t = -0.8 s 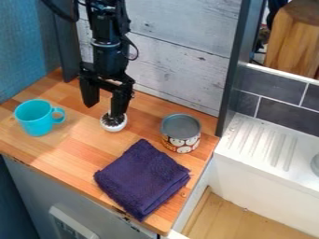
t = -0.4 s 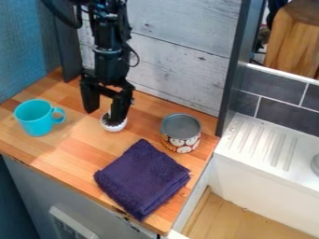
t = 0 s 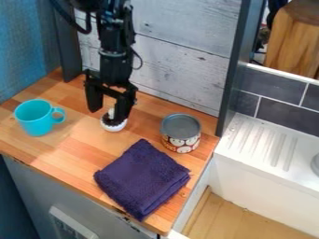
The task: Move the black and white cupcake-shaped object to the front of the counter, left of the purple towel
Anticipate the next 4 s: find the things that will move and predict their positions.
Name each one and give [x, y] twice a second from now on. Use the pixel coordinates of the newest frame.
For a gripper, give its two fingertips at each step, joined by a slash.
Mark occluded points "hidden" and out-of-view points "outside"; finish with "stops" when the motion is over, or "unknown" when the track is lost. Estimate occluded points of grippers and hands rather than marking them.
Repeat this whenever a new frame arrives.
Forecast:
black and white cupcake-shaped object: [114, 121] [114, 121] [113, 121] [102, 120] [83, 147] [76, 160] stops
black robot gripper: [95, 111]/[119, 122] [96, 116]/[118, 126] [101, 119]/[114, 125] [88, 120]/[99, 125] [68, 146]/[80, 152] [62, 158]/[74, 164] [59, 150]/[84, 161] [72, 135]/[101, 150] [86, 116]/[113, 131]

